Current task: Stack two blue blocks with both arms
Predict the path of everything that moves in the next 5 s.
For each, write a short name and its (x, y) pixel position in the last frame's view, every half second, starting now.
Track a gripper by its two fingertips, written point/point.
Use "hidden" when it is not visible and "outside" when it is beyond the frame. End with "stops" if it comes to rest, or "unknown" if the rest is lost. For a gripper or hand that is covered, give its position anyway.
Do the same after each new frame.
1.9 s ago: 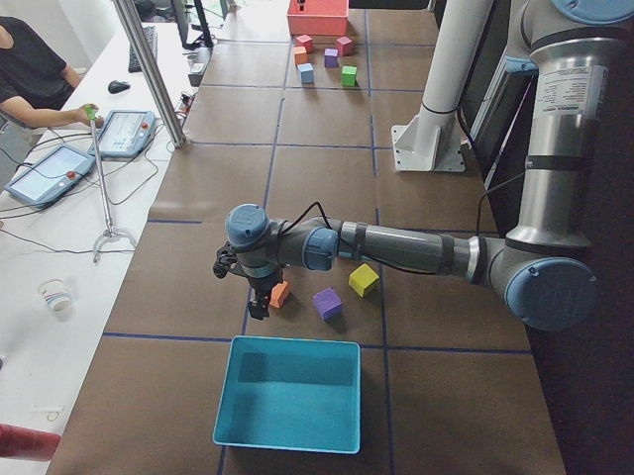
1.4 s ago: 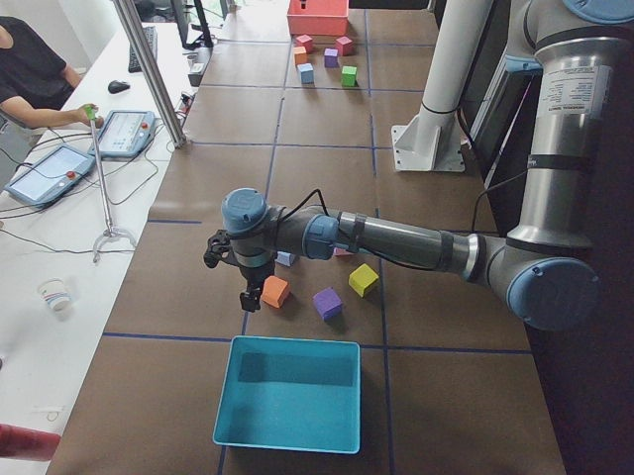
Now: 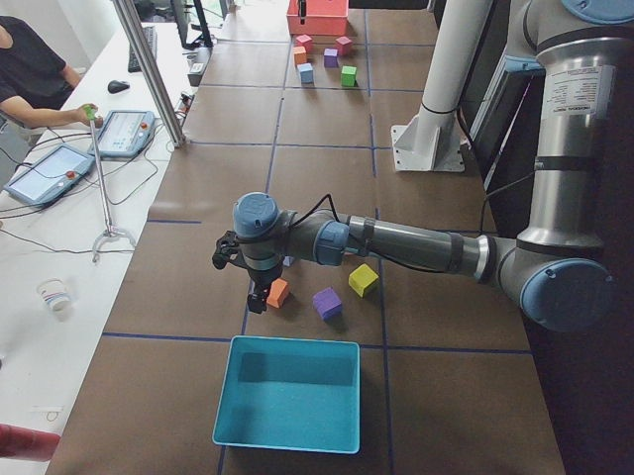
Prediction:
light blue block: (306, 73) (306, 73) (306, 73) (306, 73) (305, 73) (304, 73) (304, 86) (302, 110) (301, 133) (304, 136) (306, 139)
left gripper: (256, 312)/(263, 309) (256, 312)/(263, 309) (256, 312)/(263, 309) (257, 311)/(263, 308) (257, 309)/(263, 306) (257, 308)/(263, 304) (259, 306)/(266, 302) (263, 304)/(270, 300) (268, 302)/(274, 298) (268, 299)/(275, 295) (269, 295)/(276, 291)
right gripper: (302, 24)/(302, 19) (303, 40)/(303, 35) (304, 57)/(304, 51) (305, 67)/(304, 61) (306, 71)/(304, 65) (307, 76)/(304, 69) (306, 91)/(304, 83) (304, 115)/(302, 107) (302, 139)/(301, 130) (306, 142)/(304, 133) (309, 143)/(307, 134)

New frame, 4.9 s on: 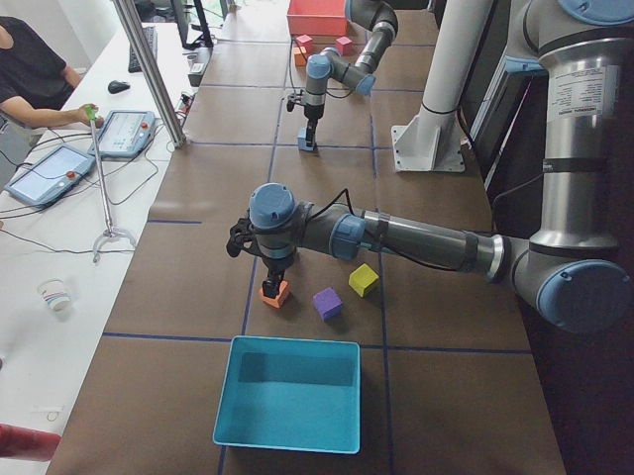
light blue block: hidden hidden hidden (285, 252) (285, 249) (284, 245) (287, 220) (291, 174) (295, 131) (300, 128) (304, 126)
left gripper: (268, 297)/(275, 293) (270, 283)/(277, 278) (272, 269)/(279, 264) (273, 255)/(280, 250) (278, 254)/(282, 245) (282, 253)/(283, 241) (287, 228)/(285, 216) (293, 180)/(289, 171) (299, 134)/(293, 129) (304, 132)/(299, 126) (307, 131)/(303, 124)
right gripper: (309, 145)/(307, 137) (307, 125)/(306, 117) (305, 104)/(305, 97) (303, 83)/(304, 77) (303, 84)/(304, 77) (303, 85)/(304, 79) (302, 76)/(303, 70) (300, 57)/(301, 51) (298, 39)/(299, 34) stops

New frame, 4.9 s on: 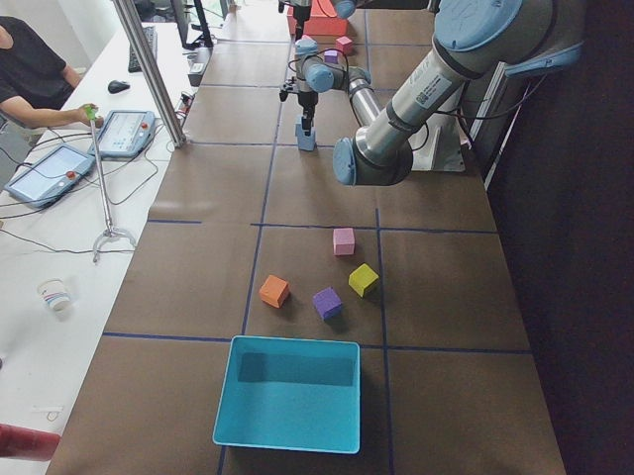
left gripper: (307, 131)/(303, 124) (309, 130)/(304, 123) (310, 129)/(305, 123) (311, 128)/(306, 122) (309, 127)/(305, 121) (307, 125)/(304, 119) (294, 129)/(294, 124) (273, 178)/(277, 176) (254, 238)/(261, 238) (242, 283)/(251, 281) (231, 328)/(240, 324)

